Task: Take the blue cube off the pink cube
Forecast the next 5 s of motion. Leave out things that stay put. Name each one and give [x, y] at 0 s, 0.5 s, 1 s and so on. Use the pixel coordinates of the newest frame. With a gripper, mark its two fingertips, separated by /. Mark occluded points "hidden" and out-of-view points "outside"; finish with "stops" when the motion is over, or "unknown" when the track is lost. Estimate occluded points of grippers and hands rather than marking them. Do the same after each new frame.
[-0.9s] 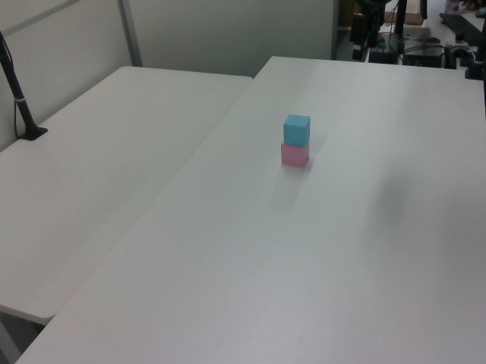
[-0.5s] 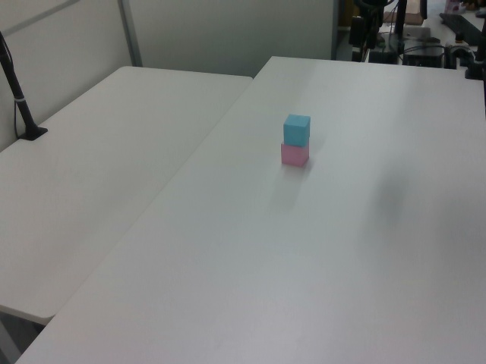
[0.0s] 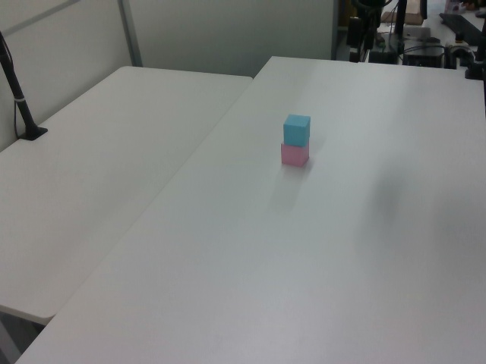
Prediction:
blue cube: [297, 130] [297, 130] [297, 130] [297, 131] [321, 130] [356, 143] [374, 161] [376, 166] stops
gripper: [367, 49]/[354, 61] [345, 59]/[332, 72] [308, 98]/[294, 112] [302, 118]/[292, 135] [304, 106]/[299, 116] [358, 134]/[356, 144] [374, 150]/[373, 160] [377, 139]/[373, 157] [370, 71]/[358, 87] [369, 58]/[357, 73] [369, 58]/[358, 73]

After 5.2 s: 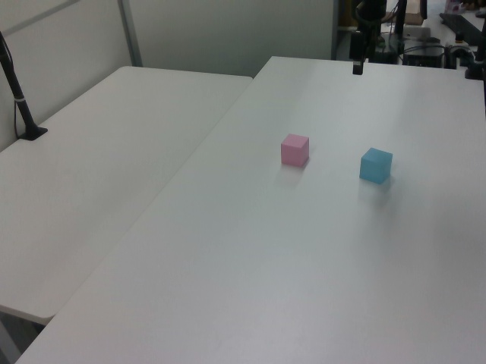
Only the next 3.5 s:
gripper: [369, 58]/[358, 73] [369, 59]/[358, 74] [369, 59]/[358, 74] [369, 58]/[358, 73] [369, 57]/[358, 72] [370, 48]/[357, 62] stops

